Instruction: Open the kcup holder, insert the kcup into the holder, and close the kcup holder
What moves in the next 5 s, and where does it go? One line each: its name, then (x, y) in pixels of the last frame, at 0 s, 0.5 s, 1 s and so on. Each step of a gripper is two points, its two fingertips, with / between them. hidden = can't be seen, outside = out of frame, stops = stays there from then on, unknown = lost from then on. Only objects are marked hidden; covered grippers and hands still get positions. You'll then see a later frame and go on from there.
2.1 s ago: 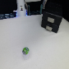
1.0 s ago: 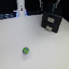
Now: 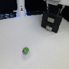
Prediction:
black k-cup holder drawer with gray handle: (52, 15) (52, 15) (52, 15) (52, 16) (52, 16) (52, 17) (52, 19) (51, 22) (50, 24) (50, 25) (50, 25)
robot gripper: (48, 13)/(58, 16) (48, 16)/(57, 19) (48, 19)/(56, 22) (47, 21)/(55, 24) (47, 21)/(55, 24) (47, 22)/(54, 24) (46, 25)/(53, 27) (45, 29)/(53, 32) (44, 31)/(52, 35) (42, 33)/(52, 38) (40, 34)/(51, 40)

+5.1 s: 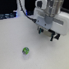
robot gripper: (40, 34)/(51, 41) (32, 37)/(42, 46) (24, 40)/(33, 52) (20, 44)/(26, 58) (19, 47)/(25, 62) (22, 47)/(27, 62) (23, 48)/(28, 62) (23, 48)/(28, 62) (24, 48)/(28, 62) (24, 49)/(27, 62) (24, 50)/(27, 60)

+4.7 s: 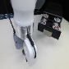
white k-cup with green lid: (26, 53) (26, 52) (32, 41) (39, 31) (44, 23) (50, 18) (54, 14) (54, 14) (52, 16) (51, 18) (52, 17)
robot gripper: (24, 50)/(27, 62) (24, 50)/(27, 59) (30, 39)/(34, 46) (35, 28)/(41, 33) (40, 20)/(47, 25) (46, 15)/(54, 18) (50, 13)/(57, 15) (51, 13)/(57, 15) (49, 14)/(56, 16) (48, 16)/(55, 18) (49, 15)/(55, 17)

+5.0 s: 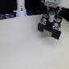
white k-cup with green lid: (52, 17) (51, 18) (51, 19) (51, 19) (51, 21) (50, 22) (50, 23) (50, 23) (50, 23) hidden hidden
robot gripper: (49, 15)/(55, 17) (48, 16)/(55, 18) (48, 17)/(55, 19) (48, 18)/(54, 20) (48, 18)/(56, 20) (47, 18)/(57, 19) (47, 17)/(59, 19) (45, 22)/(57, 25) (43, 28)/(56, 32) (43, 34)/(56, 38) (42, 37)/(54, 38)

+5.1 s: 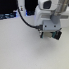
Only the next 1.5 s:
black k-cup holder drawer with gray handle: (50, 26) (51, 24) (51, 22) (52, 19)
robot gripper: (42, 38)/(53, 37) (44, 37)/(54, 35) (47, 33)/(56, 32) (50, 31)/(58, 29)

